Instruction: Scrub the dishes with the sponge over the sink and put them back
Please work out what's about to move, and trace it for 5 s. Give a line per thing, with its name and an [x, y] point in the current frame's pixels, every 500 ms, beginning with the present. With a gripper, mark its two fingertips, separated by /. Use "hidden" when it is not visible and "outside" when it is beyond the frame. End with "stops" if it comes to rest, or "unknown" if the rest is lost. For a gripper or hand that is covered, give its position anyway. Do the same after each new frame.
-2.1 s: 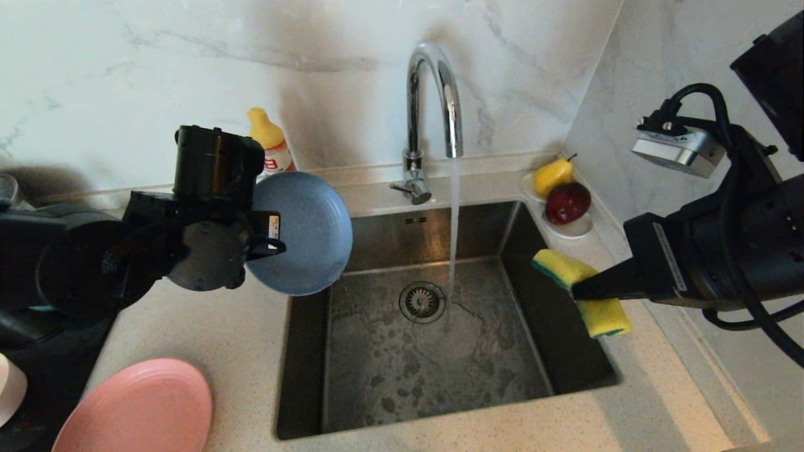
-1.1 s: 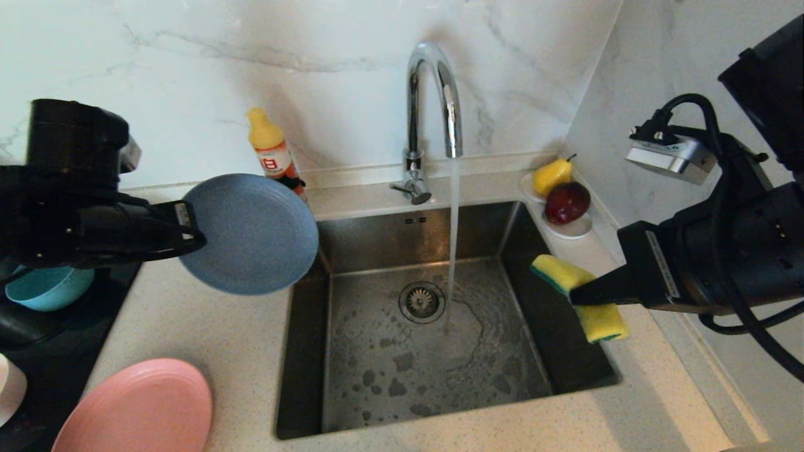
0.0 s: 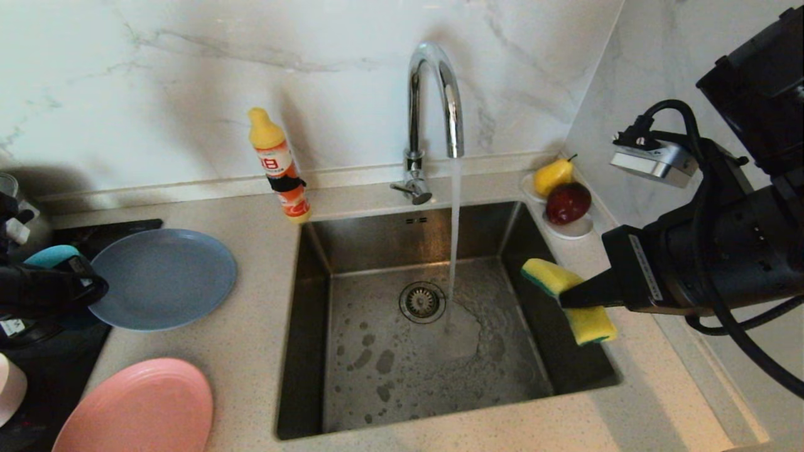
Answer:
blue plate: [161, 279] [171, 285] [178, 290] stops
pink plate: [132, 429] [132, 429] [132, 429] [132, 429] [132, 429] [132, 429] [132, 429] [126, 434] [128, 434] [137, 430] [151, 420]
yellow and green sponge: [573, 300] [574, 302] [575, 303] [582, 303] [585, 306] [581, 313] stops
robot's left gripper: [93, 299]/[93, 299] [111, 310]/[112, 309] [97, 323]/[122, 305] [58, 315]/[91, 294] [23, 374]/[24, 373] [26, 424]/[53, 416] [46, 448]/[103, 421] [32, 449]/[101, 415] outside/[119, 422] outside/[129, 423] outside/[113, 433]
robot's right gripper: [569, 300]/[570, 300] [571, 301]/[572, 302] [571, 304]/[572, 304] [578, 300]/[580, 300] [582, 308]/[584, 308] [578, 314]/[579, 314] stops

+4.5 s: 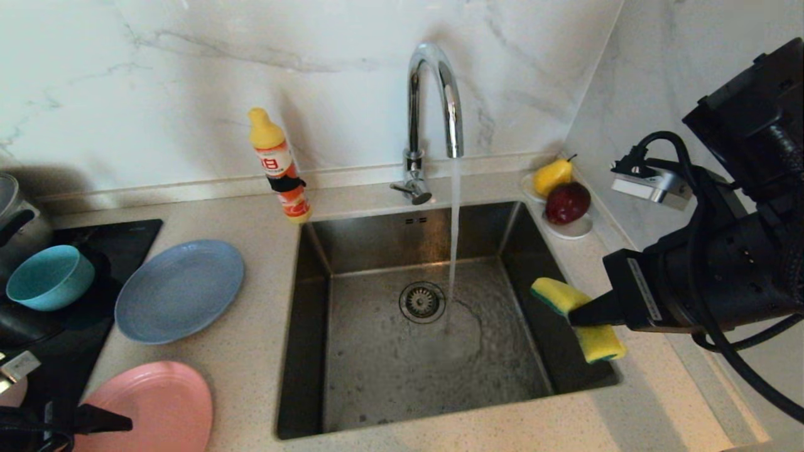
pink plate: [136, 431] [150, 420] [164, 410] [174, 405] [181, 387] [218, 361] [275, 335] [333, 309] [386, 299] [417, 298] [441, 298]
yellow and green sponge: [582, 319] [580, 319] [579, 320] [577, 319] [579, 317] [584, 317] [589, 315] [594, 313] stops
robot's left gripper: outside/[129, 424] outside/[114, 433] [99, 447]/[100, 446] [98, 445]/[98, 444] [82, 425]/[83, 424] [127, 374]/[127, 374] [202, 308]/[203, 308] [263, 300]/[264, 300] [320, 296]/[321, 296] [359, 302]/[360, 301] [389, 293]/[389, 293]
robot's right gripper: [578, 318]/[579, 318] [579, 317]/[580, 317] [577, 320]/[578, 320] [573, 319]/[575, 319] [575, 317]/[576, 317] [581, 316]/[582, 316] [586, 315]/[587, 315] [591, 313]/[592, 313] stops

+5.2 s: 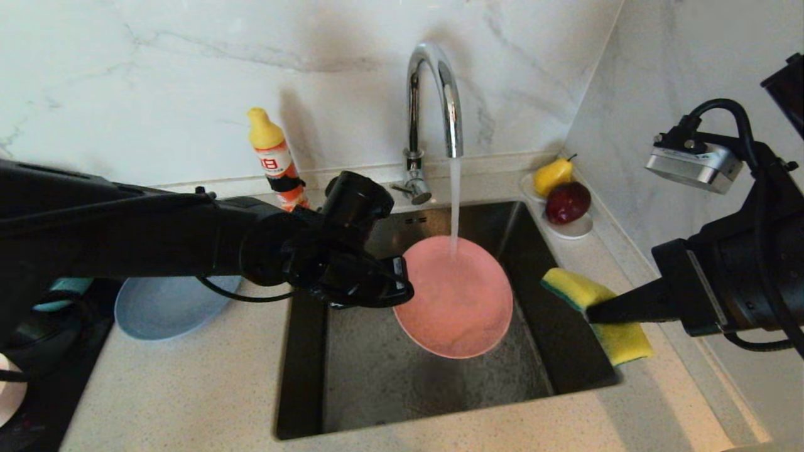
pink plate: [451, 298] [441, 294] [397, 281] [356, 274] [320, 270] [316, 280] [333, 299] [351, 319] [364, 336] [371, 355] [373, 372]
yellow and green sponge: [601, 315] [603, 315] [597, 336] [596, 350] [596, 359] [556, 380] [489, 408] [422, 436] [383, 447] [362, 447] [363, 442]
robot's left gripper: [392, 292]/[392, 292] [390, 292]/[391, 292] [339, 274]/[340, 273] [274, 267]/[275, 267] [241, 259]/[242, 259] [254, 246]/[255, 246] [274, 289]/[274, 289] [277, 300]/[278, 300] [282, 313]/[283, 313] [293, 327]/[294, 327] [296, 338]/[297, 338]
robot's right gripper: [596, 314]/[597, 314] [598, 314]/[599, 314] [589, 336]/[591, 335] [587, 351]/[588, 351] [589, 360]/[590, 360] [582, 356]/[583, 356] [527, 399]/[528, 399] outside/[432, 451] [385, 446]/[387, 445] outside [374, 448]/[375, 447]

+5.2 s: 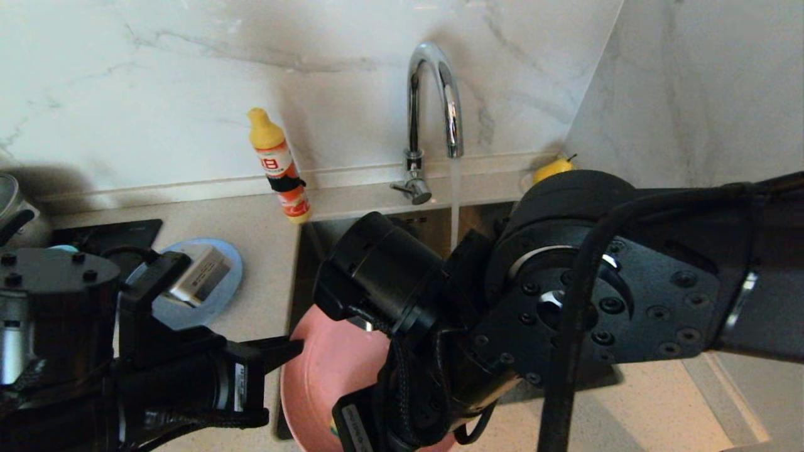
pink plate: [373, 377] [373, 380] [374, 380] [376, 391] [377, 396] [376, 393] [376, 391] [377, 393] [377, 392] [383, 380] [408, 345]
yellow and green sponge: [366, 439] [383, 417] [400, 374] [385, 355] [362, 394] [376, 440] [416, 426] [407, 380] [386, 398] [444, 333] [615, 197]
robot's left gripper: [296, 343]/[297, 344] [292, 354]/[293, 354] [290, 359]/[291, 360] [291, 367]/[292, 368] [292, 370]/[293, 370] [292, 366]/[293, 367] [293, 365]/[293, 365] [291, 367]/[292, 367] [292, 367]/[292, 367] [301, 359]/[301, 360] [337, 321]/[338, 321]
robot's right gripper: [372, 441]/[373, 440] [386, 402]/[388, 402] [403, 362]/[405, 362] [390, 338]/[392, 338] [362, 381]/[363, 381] [384, 430]/[386, 430] [419, 416]/[421, 416] [414, 363]/[415, 362] [382, 395]/[384, 395] [422, 333]/[424, 333] [615, 193]/[616, 194]

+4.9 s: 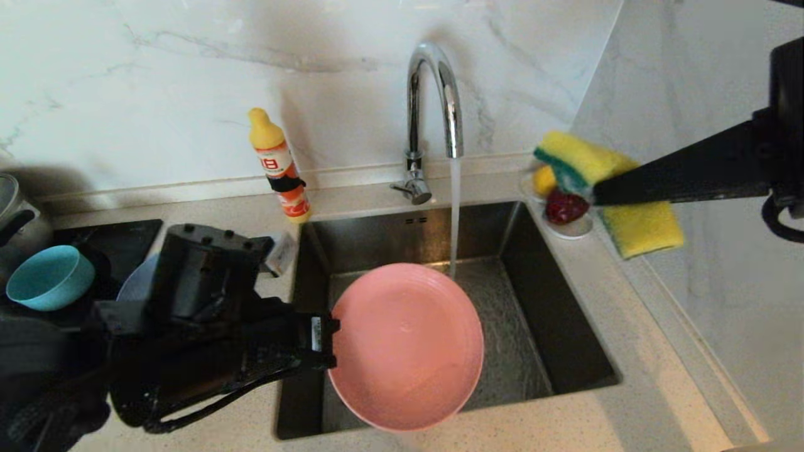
pink plate: [406, 347] [424, 334] [442, 322] [454, 317] [417, 306] [321, 289] [281, 274] [258, 309] [201, 359] [165, 378] [162, 364]
yellow and green sponge: [613, 192] [629, 227] [644, 263] [658, 289] [658, 306] [655, 317] [651, 319] [645, 335] [622, 328] [603, 333] [588, 332]
robot's left gripper: [332, 324]/[333, 324] [371, 301]/[371, 301] [392, 298]/[392, 298] [403, 297]/[403, 297] [366, 287]/[367, 287] [261, 269]/[262, 269] [219, 253]/[220, 253] [183, 286]/[184, 286] [108, 364]/[109, 364] [63, 401]/[64, 400] [78, 392]/[79, 391]
robot's right gripper: [599, 196]/[600, 196] [640, 260]/[641, 261] [651, 292]/[652, 292] [646, 287]/[647, 287] [648, 305]/[649, 305] [646, 315]/[647, 315] [642, 318]/[643, 318] [638, 335]/[639, 335] [621, 331]/[622, 331] [598, 333]/[600, 333] [585, 334]/[586, 334]

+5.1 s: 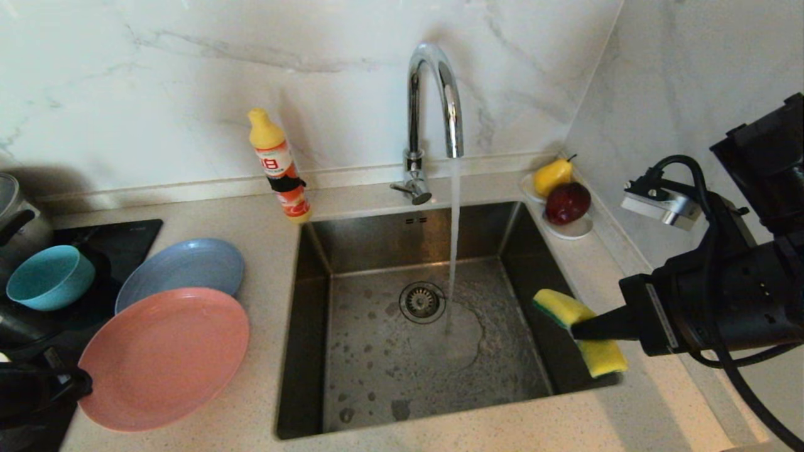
blue plate: [180, 289] [179, 289] [178, 289] [178, 289] [178, 289] [178, 285] [178, 267] stops
pink plate: [163, 359] [164, 378] [166, 397] [168, 421] [166, 425] [155, 406] [139, 387] stops
yellow and green sponge: [584, 331] [585, 339] [587, 346] [587, 348] [588, 350] [584, 348] stops
robot's left gripper: [82, 393]/[83, 392] [90, 404]/[91, 404] [83, 450]/[84, 450] outside outside outside [66, 443]/[67, 443] [52, 449]/[80, 425] [26, 412]/[78, 371] [61, 228]/[62, 228] [92, 188]/[93, 189]
robot's right gripper: [580, 331]/[581, 331] [577, 334]/[578, 334] [582, 345]/[583, 345] [583, 347]/[584, 347] [584, 348]/[585, 348] [581, 347]/[582, 347] [573, 347]/[574, 347] [572, 351]/[573, 351] [576, 349]/[577, 349] stops

